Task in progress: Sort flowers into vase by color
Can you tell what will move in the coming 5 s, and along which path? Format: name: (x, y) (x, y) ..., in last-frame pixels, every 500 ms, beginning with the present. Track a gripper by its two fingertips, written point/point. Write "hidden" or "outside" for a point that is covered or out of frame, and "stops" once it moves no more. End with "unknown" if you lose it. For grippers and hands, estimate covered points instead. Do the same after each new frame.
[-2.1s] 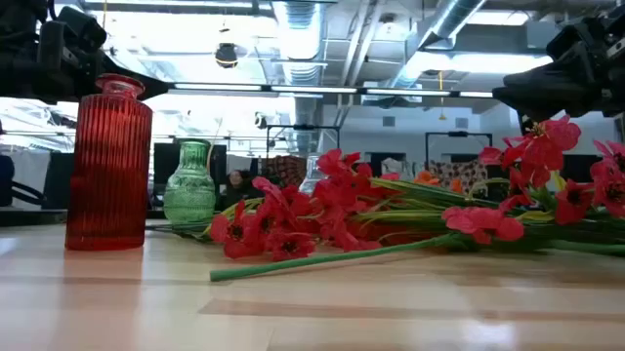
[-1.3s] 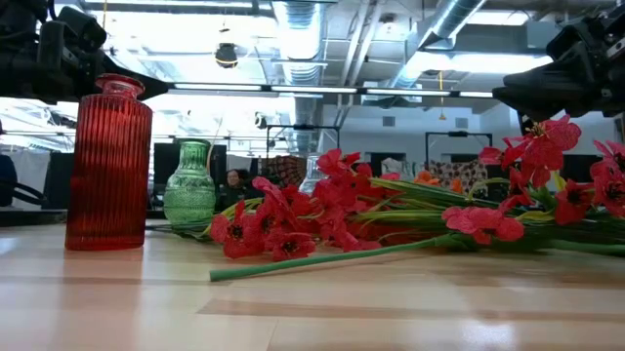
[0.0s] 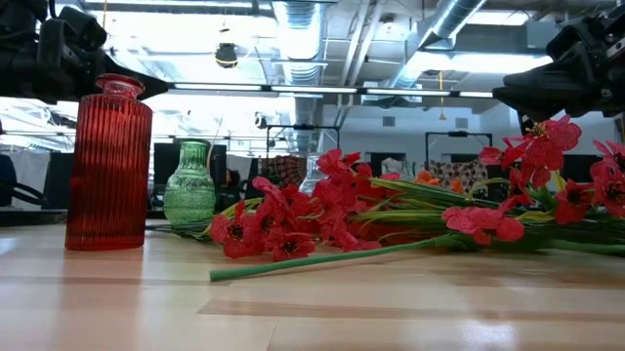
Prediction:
red flower sprig: (250, 225) (250, 225) (250, 225) (250, 225) (250, 225) (250, 225) (250, 225) (250, 225) (254, 225) (265, 200) (277, 138)
robot's left gripper: (165, 87)/(165, 87) (169, 73)/(166, 64) (182, 72)/(175, 59) (197, 96)/(185, 87) (179, 146)/(158, 144) (174, 189)/(148, 193) (181, 225)/(150, 231) (186, 228)/(165, 232) (178, 233)/(163, 236) (173, 234)/(172, 234) (187, 206)/(187, 206)

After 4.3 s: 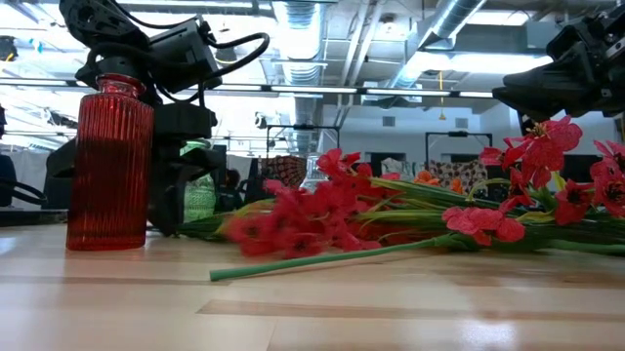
red flower sprig: (260, 225) (272, 163) (285, 101) (296, 50) (302, 46) (307, 42) (313, 42) (319, 57) (334, 65) (347, 101) (339, 109)
robot's left gripper: (174, 234)/(170, 235) (184, 222)/(184, 222) (194, 167)/(194, 167) (228, 79)/(228, 79) (303, 17)/(303, 17) (305, 11)/(305, 11) (316, 55)/(316, 55) (323, 86)/(323, 86) (333, 98)/(333, 98) (334, 100)/(340, 98) (324, 94)/(336, 96)

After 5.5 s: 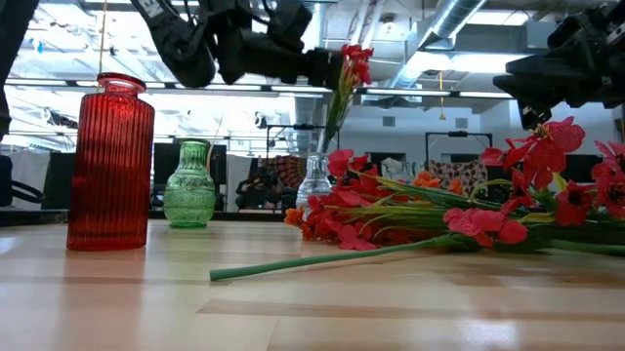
red flower sprig: (555, 190) (555, 190) (555, 190) (555, 190) (555, 190) (564, 193) (529, 203) (485, 127) (428, 72) (391, 39) (392, 27)
robot's left gripper: (320, 65)/(334, 69) (316, 41)/(327, 41) (301, 70)/(303, 66) (301, 70)/(302, 67) (301, 70)/(302, 67) (301, 70)/(302, 67) (301, 70)/(302, 67) (302, 69)/(303, 66) (307, 40)/(311, 39) (314, 23)/(318, 16) (324, 8)/outside
robot's right gripper: (502, 71)/(492, 84) (510, 68)/(499, 81) (533, 90)/(514, 102) (585, 156)/(555, 164) (584, 184)/(546, 189) (614, 240)/(553, 235) (590, 226)/(570, 225) (540, 174)/(535, 174) (446, 110)/(445, 110) (394, 66)/(395, 67) (384, 39)/(385, 40)

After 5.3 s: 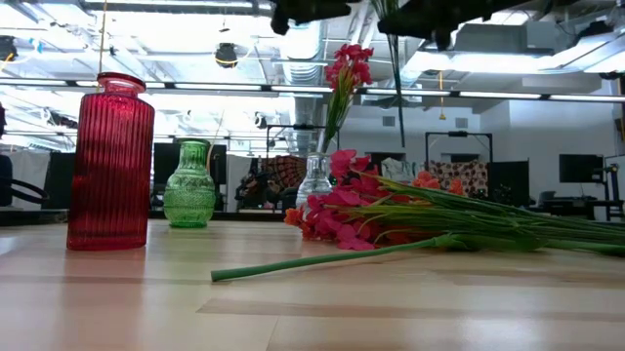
red flower sprig: (391, 20) (387, 17) (371, 20) (365, 21) (346, 26) (326, 31) (310, 37) (305, 50) (301, 65) (301, 81) (302, 96)
robot's left gripper: (350, 9)/outside outside outside (371, 4)/outside (371, 6)/(372, 5) (338, 15)/(338, 15) (316, 39)/(317, 38) (311, 51)/(312, 51) (309, 65)/(309, 65) (307, 71)/(310, 69) (300, 85)/(312, 77)
robot's right gripper: (378, 27)/(379, 29) (377, 21)/(377, 23) (354, 31)/(355, 32) (350, 27)/(350, 29) (351, 27)/(353, 38) (375, 32)/(376, 45) (377, 57)/(376, 67) stops

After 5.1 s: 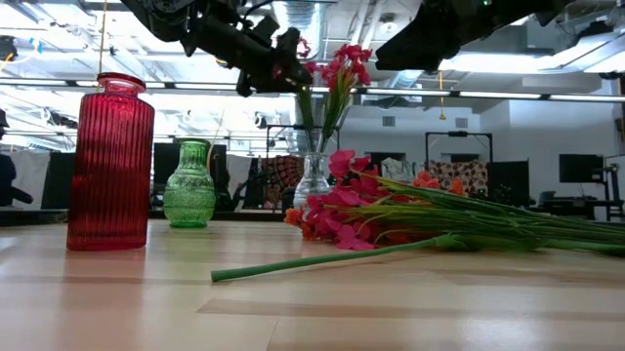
red flower sprig: (428, 210) (428, 210) (428, 210) (428, 210) (431, 212) (434, 214) (428, 213) (424, 195) (417, 108) (391, 50) (372, 18)
robot's left gripper: (298, 90)/(311, 82) (275, 86)/(286, 81) (264, 87)/(270, 81) (272, 60)/(270, 48) (272, 51)/(267, 37) (271, 52)/(268, 37) (271, 52)/(268, 37) (276, 45)/(273, 30) (273, 22)/(270, 3) outside (300, 3)/outside
robot's right gripper: (377, 57)/(377, 68) (397, 71)/(395, 84) (433, 56)/(426, 84) (474, 131)/(460, 154) (483, 205)/(469, 213) (486, 224)/(475, 228) (476, 227)/(474, 228) (471, 208)/(470, 209) (441, 103)/(441, 104) (397, 40)/(397, 42) (373, 9)/(374, 10)

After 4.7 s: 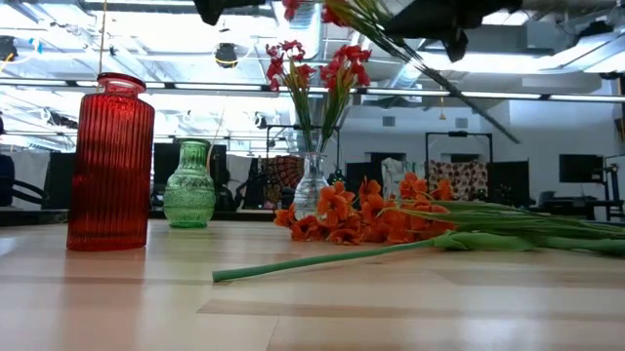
red flower sprig: (379, 31) (368, 12) (360, 6) (342, 8) (338, 9) (338, 10) (325, 7) (308, 20) (299, 39) (301, 55) (308, 70)
robot's left gripper: (264, 0)/outside outside outside outside outside outside outside (315, 3)/(316, 2) (305, 27)/(306, 26) (310, 48)/(311, 48) (315, 69)/(316, 69)
robot's right gripper: (385, 29)/(385, 30) (367, 0)/(368, 2) outside outside outside outside/(339, 2) outside/(361, 10) (374, 17)/(378, 27) (377, 45)/(382, 54) stops

